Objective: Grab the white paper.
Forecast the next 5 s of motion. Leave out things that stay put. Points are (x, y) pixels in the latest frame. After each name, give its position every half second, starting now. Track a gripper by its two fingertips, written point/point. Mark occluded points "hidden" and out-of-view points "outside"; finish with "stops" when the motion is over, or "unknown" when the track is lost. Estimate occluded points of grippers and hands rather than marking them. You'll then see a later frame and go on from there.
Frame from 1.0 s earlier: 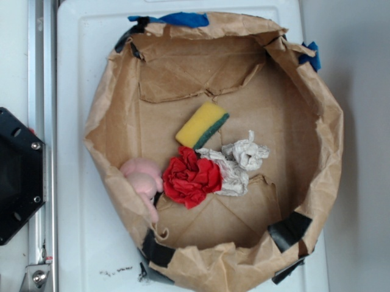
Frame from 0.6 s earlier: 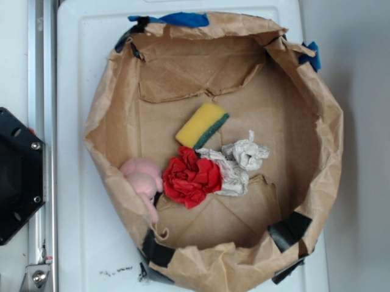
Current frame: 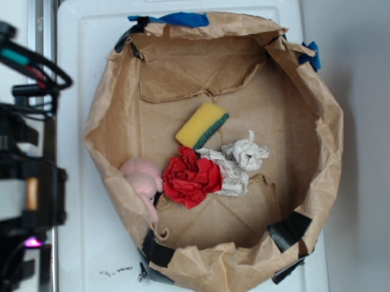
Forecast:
robot's right gripper: (53, 142)/(54, 235) (69, 144)/(68, 236) (104, 141)/(106, 231) (185, 131)/(186, 212) (227, 111)/(224, 183) (240, 107)/(242, 174) (231, 109)/(232, 175) (240, 102)/(242, 163) (245, 118)/(246, 173) (238, 135)/(237, 175) (243, 129)/(244, 158)

